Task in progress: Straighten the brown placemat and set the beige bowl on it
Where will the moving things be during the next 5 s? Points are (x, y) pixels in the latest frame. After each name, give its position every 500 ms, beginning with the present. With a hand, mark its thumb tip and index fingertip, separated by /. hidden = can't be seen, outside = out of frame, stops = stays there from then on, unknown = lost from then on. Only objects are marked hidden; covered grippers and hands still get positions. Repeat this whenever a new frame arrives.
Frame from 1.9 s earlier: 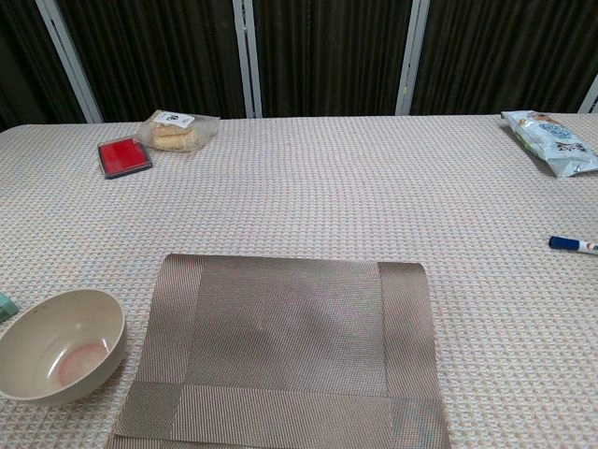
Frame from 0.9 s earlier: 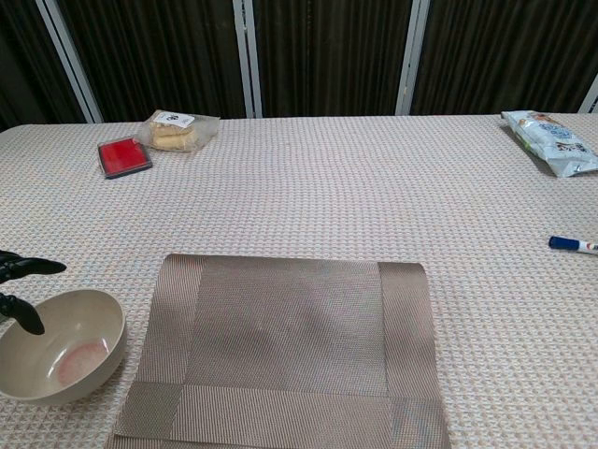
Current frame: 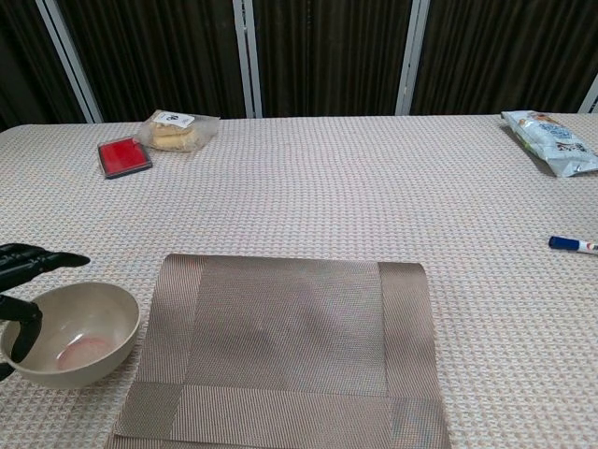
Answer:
beige bowl: (71, 335) (45, 200) (2, 176) (6, 224) stops
left robot hand: (11, 369)/(17, 359) (2, 227)/(4, 211) outside outside outside (89, 421)/(125, 362) (113, 436)/(145, 381) (115, 438)/(147, 384) (118, 437)/(149, 385) (127, 430)/(152, 389) (135, 402)/(151, 390)

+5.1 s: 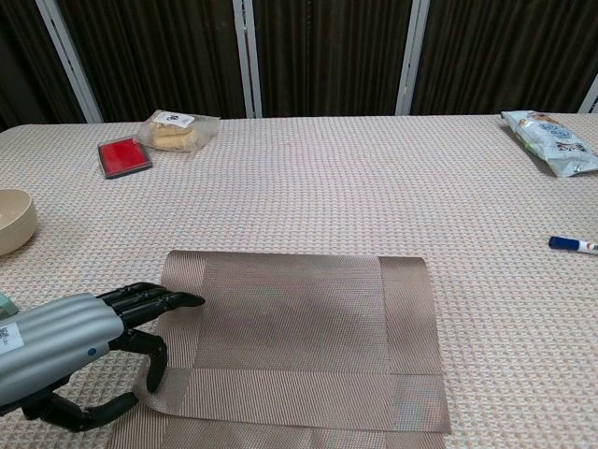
brown placemat: (288, 352) (287, 350) (280, 333) (284, 321) (285, 316) stops
left robot hand: (136, 397)/(151, 390) (160, 351)/(165, 348) (213, 165)/(218, 157) (197, 142)/(192, 86) outside outside outside outside outside outside outside
right robot hand: outside outside outside outside outside (596, 276)/(520, 202) (557, 439)/(400, 342) (486, 447)/(336, 384) (442, 447)/(301, 395) (423, 447)/(287, 388) (408, 430)/(281, 358)

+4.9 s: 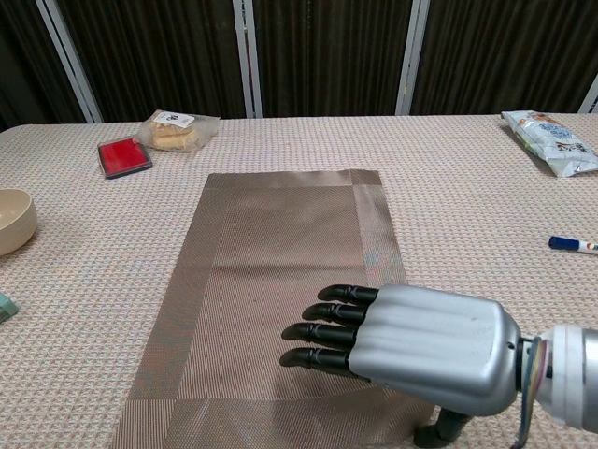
brown placemat: (284, 315) (280, 312) (297, 317) (344, 320) (405, 287) (408, 262) (399, 264) stops
left robot hand: outside outside outside outside outside outside outside (81, 246)/(141, 143) (167, 280)/(216, 211) (186, 297)/(232, 233) (199, 305)/(241, 248)
right robot hand: (416, 438)/(281, 360) (377, 399)/(278, 351) (429, 396)/(412, 393) (498, 368)/(490, 372) (544, 230)/(523, 225) (535, 172)/(497, 152) (547, 135)/(460, 56) outside outside outside outside

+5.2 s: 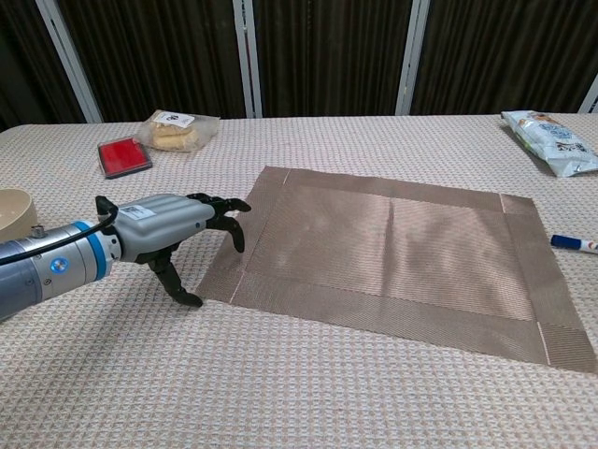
brown placemat: (399, 264) (401, 263) (400, 264) (396, 268) (373, 291) (338, 318) (298, 333) (295, 336) stops
left robot hand: (201, 303)/(240, 251) (214, 282)/(241, 251) (219, 276)/(229, 267) (216, 284)/(221, 275) (182, 340)/(193, 327) (128, 399)/(147, 383) (60, 393)/(99, 364) (35, 377)/(128, 280) outside outside outside

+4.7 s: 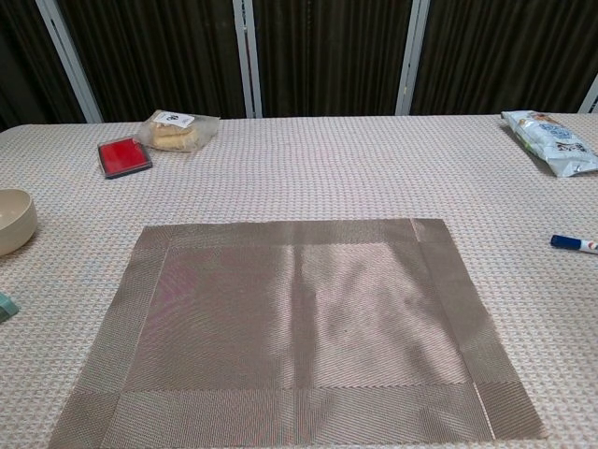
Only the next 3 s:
beige bowl: (5, 222) (7, 219) (66, 201) (143, 202) (268, 265) (280, 279) (280, 279)
left robot hand: outside outside outside (114, 233)/(117, 219) (232, 299)/(250, 268) (203, 307)/(268, 201) (89, 201)/(129, 79)

